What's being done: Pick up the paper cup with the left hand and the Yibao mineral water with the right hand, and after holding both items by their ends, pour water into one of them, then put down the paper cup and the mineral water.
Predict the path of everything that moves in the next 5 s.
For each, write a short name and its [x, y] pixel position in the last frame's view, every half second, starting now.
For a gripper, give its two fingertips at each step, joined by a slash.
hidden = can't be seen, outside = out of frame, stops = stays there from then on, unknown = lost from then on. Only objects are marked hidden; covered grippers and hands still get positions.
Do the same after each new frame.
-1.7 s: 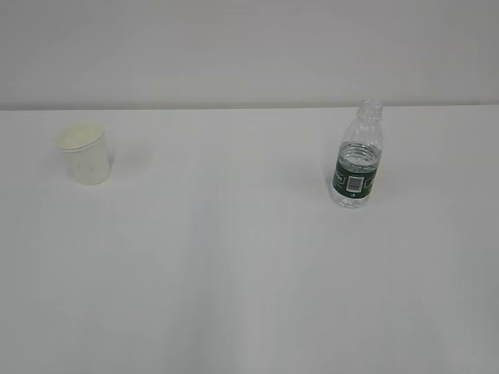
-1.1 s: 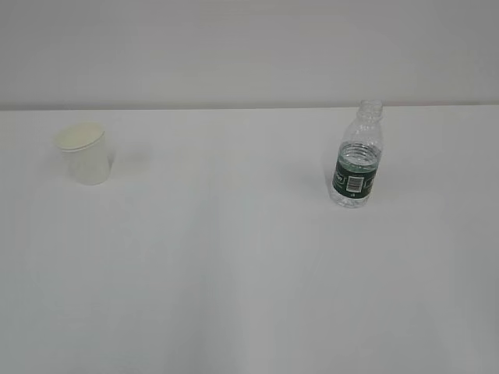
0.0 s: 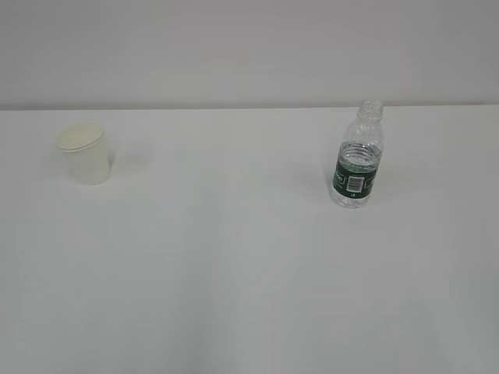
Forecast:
robot's right gripper: outside outside outside outside outside outside outside outside outside [489, 61]/outside [480, 79]/outside

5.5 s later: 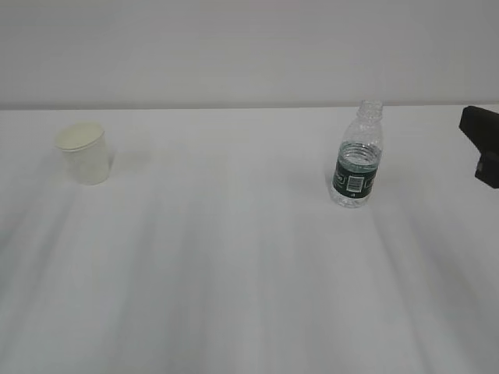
robot's left gripper: outside outside/[3, 112] outside/[12, 95] [5, 114]/[42, 118] [13, 120]/[48, 125] [13, 130]/[48, 135] stops
robot's right gripper: [469, 119]/outside [435, 141]/[469, 135] [397, 199]/[426, 193] [387, 200]/[415, 193] [374, 198]/[401, 191] [389, 196]/[417, 192] [374, 206]/[401, 203] [346, 211]/[387, 202] [340, 193]/[380, 183] [334, 185]/[373, 175] [333, 183]/[372, 175]

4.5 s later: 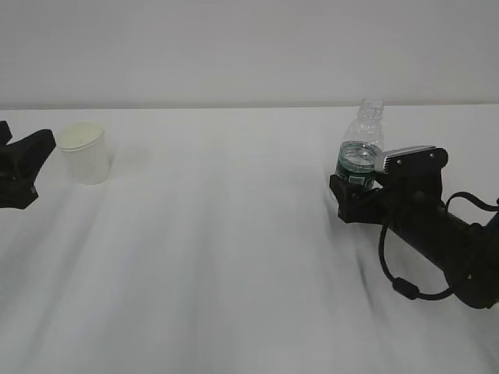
robot's left gripper: [13, 129]/[48, 135] [13, 128]/[48, 135] [13, 128]/[48, 135] [13, 128]/[48, 135] [13, 128]/[48, 135] [16, 131]/[50, 138] [21, 134]/[54, 140] stops
robot's right gripper: [334, 184]/[373, 175] [334, 183]/[372, 176] [337, 175]/[376, 171] [337, 171]/[375, 168] [335, 164]/[374, 162] [333, 172]/[371, 169] [333, 170]/[370, 167] [333, 170]/[371, 167] [333, 163]/[371, 159] stops

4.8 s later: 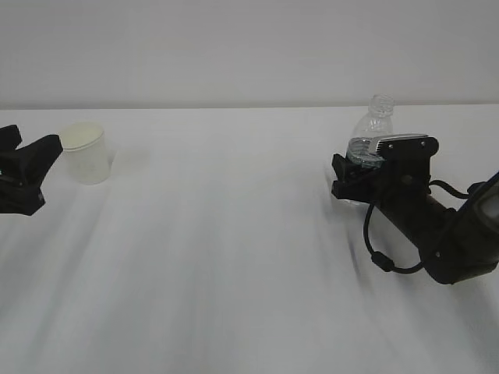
clear water bottle with green label: [367, 152] [367, 152] [366, 154] [369, 159] [377, 164] [387, 166] [397, 165] [406, 162] [415, 161] stops
robot's left gripper: [23, 133]/[55, 140] [23, 133]/[55, 140] [23, 133]/[55, 140] [24, 133]/[55, 140] [24, 133]/[56, 140] [25, 133]/[56, 141] [25, 134]/[57, 141] [25, 134]/[57, 141] [29, 138]/[58, 145] outside/[24, 144] [15, 197]/[61, 197]
robot's right gripper: [337, 163]/[367, 159] [338, 163]/[366, 159] [338, 165]/[365, 157] [341, 171]/[369, 161] [349, 181]/[378, 172] [357, 182]/[386, 172] [366, 182]/[397, 172] [378, 179]/[411, 169] stops

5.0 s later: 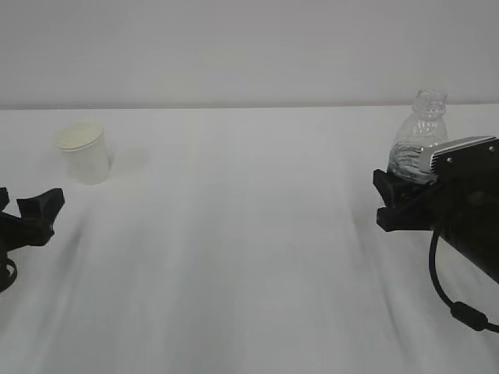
robot's left gripper: [11, 193]/[57, 193] [42, 199]/[83, 201] [51, 199]/[91, 199] [50, 199]/[82, 198] [77, 173]/[114, 183] [71, 180]/[109, 186] [65, 175]/[103, 178] [72, 170]/[109, 172] [78, 167]/[113, 169] [76, 158]/[111, 160] [76, 144]/[111, 146]

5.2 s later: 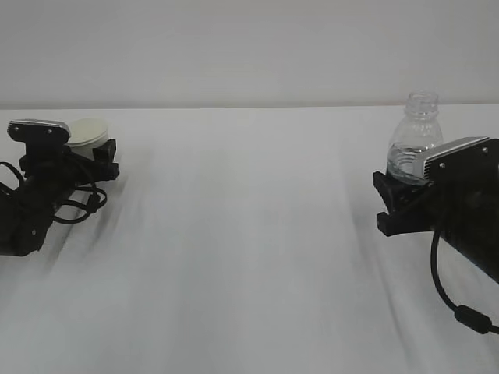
white paper cup: [87, 149] [88, 149] [89, 149] [89, 148] [94, 148] [109, 148] [125, 144] [116, 140] [120, 150] [146, 166] [180, 185]
robot's left gripper: [77, 141]/[112, 143] [81, 153]/[114, 155] [83, 146]/[116, 149] [84, 147]/[114, 149] [87, 146]/[115, 149] [104, 133]/[130, 139] [131, 143]/[152, 152] [123, 140]/[141, 148] [133, 144]/[149, 155] [144, 156]/[156, 172] [197, 180]/[204, 202]

